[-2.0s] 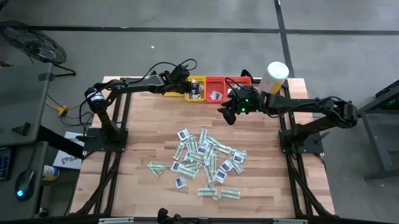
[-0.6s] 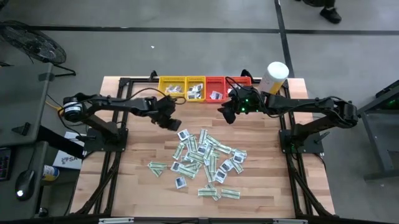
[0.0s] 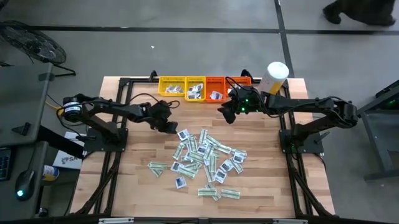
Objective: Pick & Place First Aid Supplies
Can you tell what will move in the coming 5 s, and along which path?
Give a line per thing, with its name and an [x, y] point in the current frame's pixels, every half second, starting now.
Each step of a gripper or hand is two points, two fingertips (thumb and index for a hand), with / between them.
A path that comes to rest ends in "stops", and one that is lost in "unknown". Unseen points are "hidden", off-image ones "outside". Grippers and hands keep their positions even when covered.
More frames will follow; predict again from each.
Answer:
robot's left gripper: [173, 133]/[176, 133] [173, 133]/[178, 133] [174, 133]/[180, 134] [176, 136]/[182, 137] [178, 137]/[183, 138] stops
robot's right gripper: [217, 110]/[221, 106] [217, 109]/[221, 105] [217, 108]/[221, 104] [217, 109]/[221, 105] [214, 113]/[217, 108] [201, 123]/[201, 122] [192, 130]/[192, 130] [191, 136]/[191, 136] stops

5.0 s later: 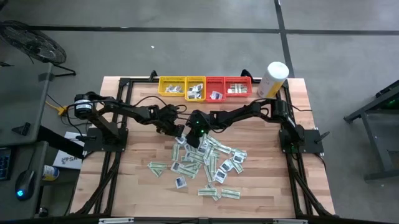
square blue and white wipe packet: [181, 138] [181, 138] [187, 121] [192, 104] [196, 90] [195, 92] stops
robot's left gripper: [179, 138]/[180, 138] [181, 135]/[181, 136] [191, 105]/[191, 105] [192, 90]/[192, 90] [192, 90]/[193, 90] [183, 97]/[188, 99] [173, 123]/[177, 125] [173, 138]/[177, 139] [175, 139]/[179, 140] [175, 140]/[181, 141] [176, 142]/[183, 143]
robot's right gripper: [189, 138]/[189, 138] [196, 124]/[196, 124] [210, 112]/[210, 112] [216, 109]/[216, 109] [216, 108]/[216, 108] [214, 113]/[214, 113] [215, 121]/[215, 121] [212, 125]/[212, 125] [212, 128]/[212, 128] [213, 131]/[213, 131] [219, 131]/[219, 131]

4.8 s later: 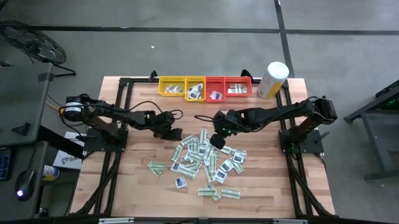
green and white wrapped bandage: [188, 139] [188, 139] [188, 139] [189, 139] [190, 138] [190, 139] [189, 138] [187, 132] [190, 128] [196, 127] [196, 129]
robot's left gripper: [175, 140]/[181, 141] [178, 144]/[184, 145] [180, 142]/[187, 142] [182, 139]/[186, 139] [183, 137]/[185, 136] [184, 136]/[184, 136] [184, 135]/[184, 135] [184, 129]/[184, 129] [188, 120]/[188, 120] [192, 120]/[192, 120] [192, 121]/[192, 121]
robot's right gripper: [216, 132]/[216, 132] [221, 126]/[221, 126] [227, 116]/[227, 116] [228, 116]/[228, 116] [228, 118]/[228, 118] [228, 119]/[228, 119] [227, 122]/[228, 121] [224, 123]/[226, 119] [213, 126]/[214, 121] [211, 128]/[211, 122] [202, 133]/[202, 124]

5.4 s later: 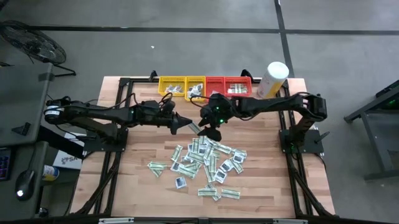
green and white wrapped bandage: [195, 128] [195, 127] [196, 127] [220, 97] [234, 87] stops
human hand: outside outside outside outside [270, 218]/[274, 210] [264, 210]/[270, 201] outside outside outside outside outside
robot's left gripper: [192, 121]/[192, 121] [192, 121]/[192, 121] [192, 120]/[192, 120] [184, 111]/[186, 114] [183, 111]/[185, 114] [183, 111]/[185, 114] [183, 112]/[185, 115] [183, 113]/[184, 116] [181, 119]/[182, 123] [180, 123]/[182, 126] [180, 123]/[181, 127]
robot's right gripper: [198, 136]/[197, 128] [198, 130]/[198, 129] [199, 130]/[199, 130] [226, 98]/[226, 98] [242, 82]/[242, 82] [241, 83]/[241, 81] [240, 90]/[242, 85] [232, 117]/[235, 113] [227, 133]/[231, 130] [228, 144]/[232, 143] [229, 148]/[233, 148]

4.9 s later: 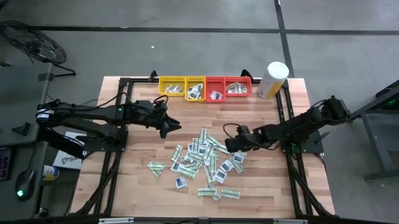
robot's right gripper: [229, 148]/[234, 148] [227, 149]/[231, 149] [224, 151]/[229, 151] [224, 151]/[229, 151] [222, 151]/[227, 151] [222, 153]/[227, 153] [223, 152]/[227, 152] [219, 153]/[223, 153] [221, 150]/[224, 150] [223, 149]/[223, 149] [224, 145]/[224, 145]

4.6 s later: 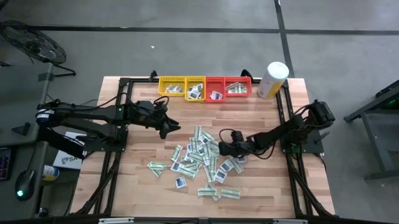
green and white wrapped bandage: [218, 144] [222, 140] [229, 126] [236, 110] [240, 101] [236, 110] [236, 110] [236, 110] [236, 110] [237, 104] [238, 95]
green and white wrapped bandage: [208, 136] [211, 134] [214, 131] stops
robot's left gripper: [179, 124]/[181, 127] [178, 124]/[180, 128] [179, 123]/[180, 127] [178, 121]/[181, 124] [177, 115]/[180, 118] [176, 110]/[180, 112] [177, 112]/[181, 114] stops
robot's right gripper: [223, 149]/[223, 149] [226, 144]/[226, 144] [234, 130]/[234, 130] [242, 108]/[242, 108] [245, 95]/[245, 95] [237, 87]/[237, 87] [236, 110]/[237, 108] [237, 117]/[237, 111] [235, 119]/[235, 114] [238, 118]/[238, 118] [235, 80]/[235, 80]

